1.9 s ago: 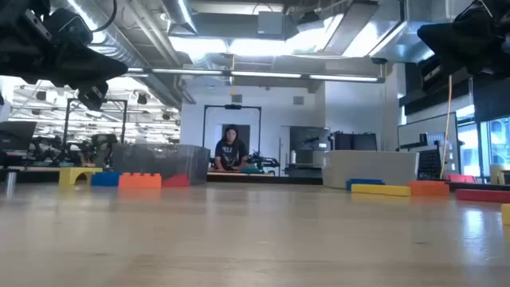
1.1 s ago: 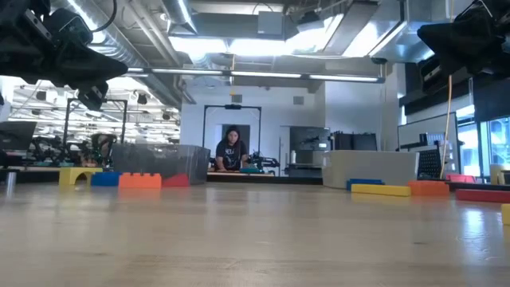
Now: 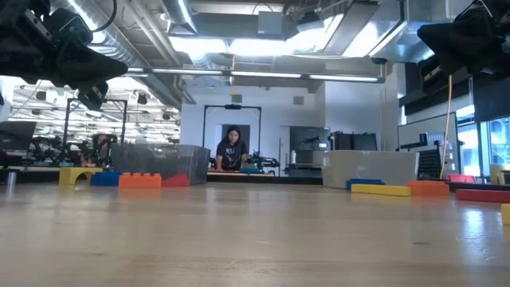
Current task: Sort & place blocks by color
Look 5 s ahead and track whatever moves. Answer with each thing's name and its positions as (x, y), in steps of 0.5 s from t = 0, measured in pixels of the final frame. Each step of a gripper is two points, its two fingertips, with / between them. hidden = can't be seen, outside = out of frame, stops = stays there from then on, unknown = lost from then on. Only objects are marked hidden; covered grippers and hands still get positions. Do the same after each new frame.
robot's right gripper: (421, 32)/(418, 35) (421, 32)/(418, 35) (421, 32)/(418, 35) (421, 32)/(418, 35) (421, 32)/(418, 35) outside outside (356, 7)/(358, 10) (475, 121)/(481, 123) (473, 174)/(484, 171) (485, 201)/(485, 195)

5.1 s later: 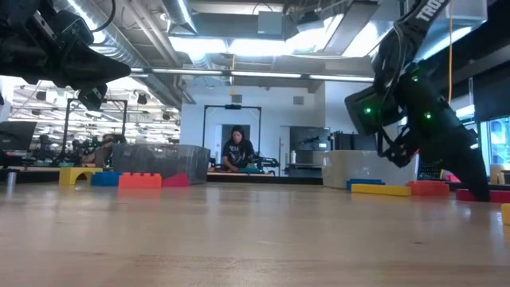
long red block: (485, 196) (412, 136) (310, 41) (290, 23) (327, 80) (350, 140) hidden hidden hidden hidden hidden
robot's right gripper: (486, 202)/(486, 197) (426, 149)/(426, 154) (292, 8)/(292, 19) (292, 10)/(292, 21) (323, 75)/(327, 77) (350, 143)/(354, 143) (354, 172)/(359, 171) (355, 176)/(359, 176) (350, 178)/(363, 175) (348, 153)/(359, 150) (316, 53)/(323, 68)

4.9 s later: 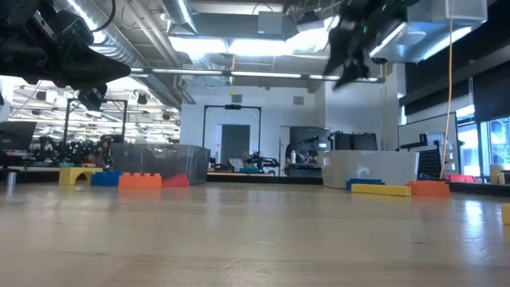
robot's left gripper: (131, 74)/(131, 74) (131, 74)/(131, 74) (132, 69)/(132, 69) (134, 60)/(134, 60) (134, 60)/(134, 60) (134, 61)/(134, 61) (137, 72)/(136, 67) (141, 63)/(138, 42) (151, 54)/(159, 43) (148, 115)/(159, 111) (157, 169)/(168, 168)
robot's right gripper: (321, 73)/(330, 86) (311, 26)/(315, 45) outside/(299, 16) (324, 19)/(317, 52) (330, 46)/(324, 74) (329, 57)/(329, 58) (330, 56)/(330, 56) (330, 54)/(330, 54) stops

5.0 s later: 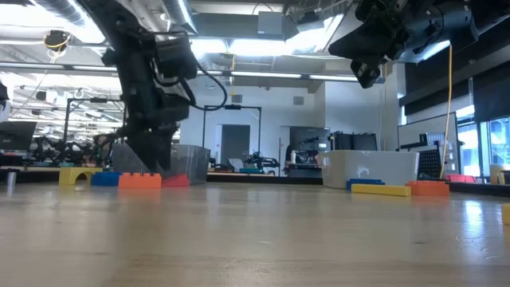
red wedge block: (177, 181) (177, 181) (177, 181) (177, 181) (178, 178) (183, 163) (188, 148) (193, 121) (196, 76) (199, 30) (204, 13)
robot's left gripper: (157, 169)/(168, 168) (165, 177)/(177, 179) (169, 177)/(180, 178) (170, 175)/(181, 177) (171, 176)/(182, 178) (171, 179)/(180, 181) (174, 177)/(180, 177) (201, 91)/(206, 85) (205, 20)/(205, 6) (204, 20)/(203, 6) (204, 25)/(203, 12)
robot's right gripper: (330, 51)/(330, 51) (330, 51)/(330, 51) (330, 52)/(330, 52) (330, 51)/(330, 51) (330, 51)/(330, 51) (330, 51)/(330, 51) (330, 50)/(330, 50) (326, 37)/(326, 37) (321, 2)/(321, 2) (321, 2)/(321, 2) outside

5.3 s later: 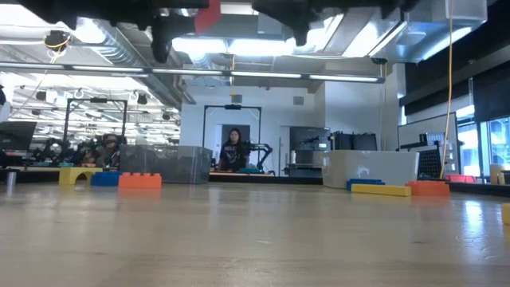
red wedge block: (208, 14) (233, 12) (240, 10) (279, 23) (319, 36) (339, 53) (347, 75) (355, 96) (365, 142) hidden hidden
robot's left gripper: (212, 23)/(211, 9) (238, 16)/(237, 1) (243, 16)/(243, 2) (242, 18)/outside (204, 18)/outside (196, 17)/outside (196, 12)/outside (196, 13)/outside (196, 17)/outside stops
robot's right gripper: outside/(252, 6) outside/(240, 16) outside/(240, 11) outside/(240, 6) (306, 16)/(303, 30) (342, 18)/(339, 33) (338, 18)/(336, 33) (341, 68)/(347, 72) (357, 144)/(364, 144) (358, 176)/(365, 175) (356, 176)/(367, 174)

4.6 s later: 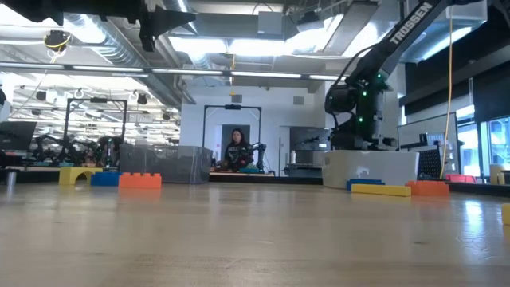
robot's right gripper: (358, 176)/(365, 175) (356, 173)/(368, 171) (334, 102)/(344, 114) outside/(330, 22) outside/(331, 16) outside/(381, 41) outside outside outside outside outside

